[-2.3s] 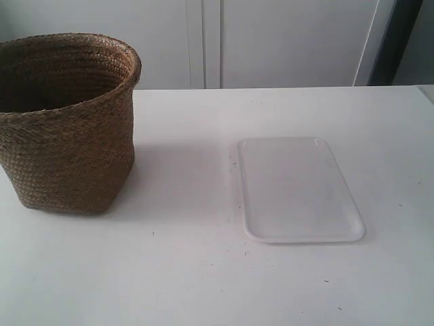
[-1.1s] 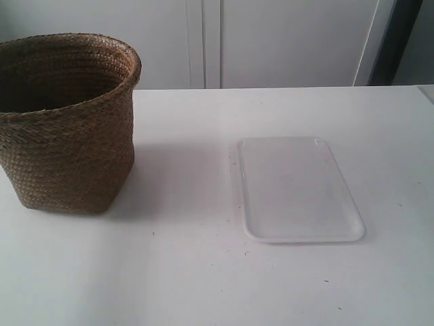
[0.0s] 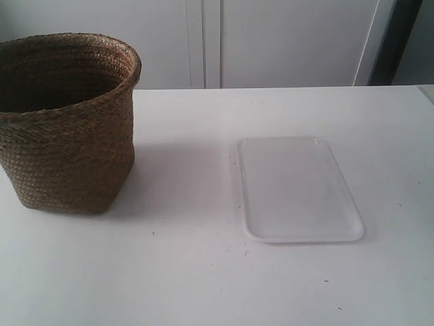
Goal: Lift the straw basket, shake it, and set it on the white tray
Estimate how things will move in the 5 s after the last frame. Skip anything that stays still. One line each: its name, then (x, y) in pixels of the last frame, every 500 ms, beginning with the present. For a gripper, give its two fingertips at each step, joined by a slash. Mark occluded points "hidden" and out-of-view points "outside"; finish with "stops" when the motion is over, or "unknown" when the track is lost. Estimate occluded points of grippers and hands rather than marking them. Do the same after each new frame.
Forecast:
woven straw basket: (65, 121) (65, 121) (62, 123) (69, 122) (76, 121) (82, 121) (82, 121) (82, 121) (81, 121) (81, 121) (71, 96)
right gripper: outside outside outside outside outside outside (252, 5)/(305, 111) outside (185, 4)/(203, 37) (138, 62)/(174, 79) (125, 36)/(160, 51)

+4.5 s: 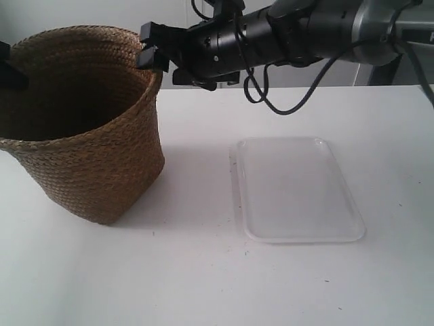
woven straw basket: (81, 121) (71, 96) (61, 71) (88, 109) (87, 92) (86, 75) (83, 77) (77, 113) (70, 113) (82, 77) (119, 84)
left gripper: (28, 84)/(13, 89) outside outside (16, 42)/(3, 52) outside outside outside outside outside outside outside
right gripper: (138, 62)/(174, 79) (125, 36)/(160, 51) (112, 10)/(146, 24) (163, 54)/(190, 68) outside outside outside outside (134, 101)/(163, 109) outside outside

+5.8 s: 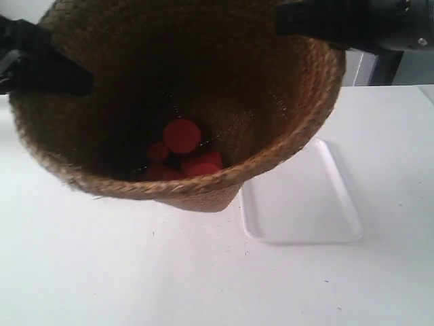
woven straw basket: (178, 95) (269, 101) (298, 118) (307, 124) (311, 123) (315, 123) (318, 125) stops
left gripper: (92, 86)/(71, 95) (178, 88)/(160, 98) (210, 100)/(194, 107) (225, 106)/(209, 113) (231, 108)/(211, 116) (232, 99)/(212, 108) (214, 49)/(202, 57) (199, 10)/(194, 15) outside outside outside
right gripper: (278, 20)/(305, 35) (341, 30)/(366, 43) (360, 46)/(385, 58) (360, 55)/(384, 67) (363, 53)/(387, 69) (366, 51)/(389, 71) outside outside outside outside outside

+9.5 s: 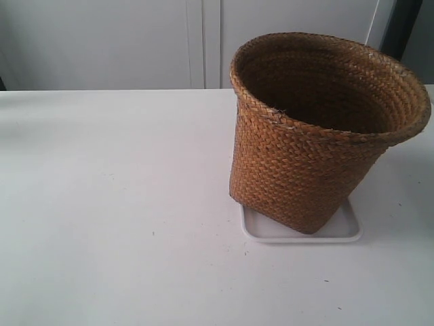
right gripper: outside (423, 266)/(417, 278) (421, 267)/(405, 283) outside outside outside (419, 264)/(416, 275) stops

